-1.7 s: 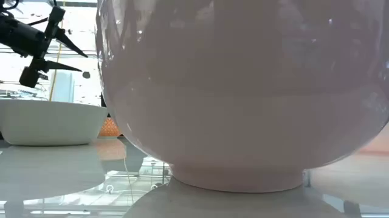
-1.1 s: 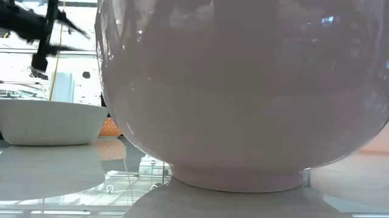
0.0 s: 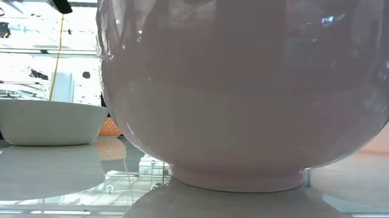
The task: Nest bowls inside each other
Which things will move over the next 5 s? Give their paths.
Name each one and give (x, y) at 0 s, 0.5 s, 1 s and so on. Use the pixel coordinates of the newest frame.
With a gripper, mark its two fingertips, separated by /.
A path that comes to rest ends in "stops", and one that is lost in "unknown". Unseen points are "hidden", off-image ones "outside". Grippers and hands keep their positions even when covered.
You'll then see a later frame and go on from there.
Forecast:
glossy pink bowl: (244, 84) (244, 84) (244, 84) (244, 84) (244, 84) (232, 81) (188, 71) (213, 72) (199, 79) (191, 83) (192, 83)

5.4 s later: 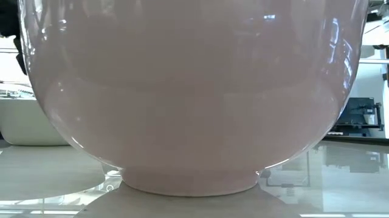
left gripper: (85, 48)/(77, 64) (97, 79)/(84, 91) (106, 103)/(91, 111) outside outside outside outside outside outside outside outside

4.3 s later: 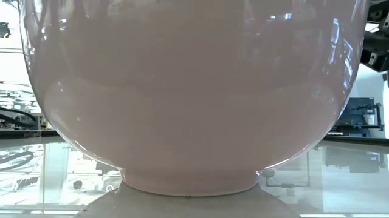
right gripper: (289, 76)/(295, 88) (289, 75)/(295, 87) (289, 73)/(295, 85) (289, 68)/(295, 81) (291, 58)/(297, 72) (292, 51)/(298, 67) outside outside outside outside outside

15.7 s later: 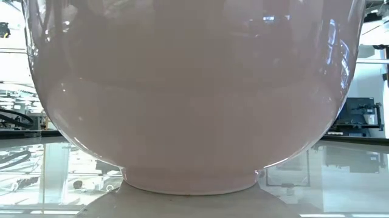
glossy pink bowl: (193, 82) (181, 87) (170, 90) stops

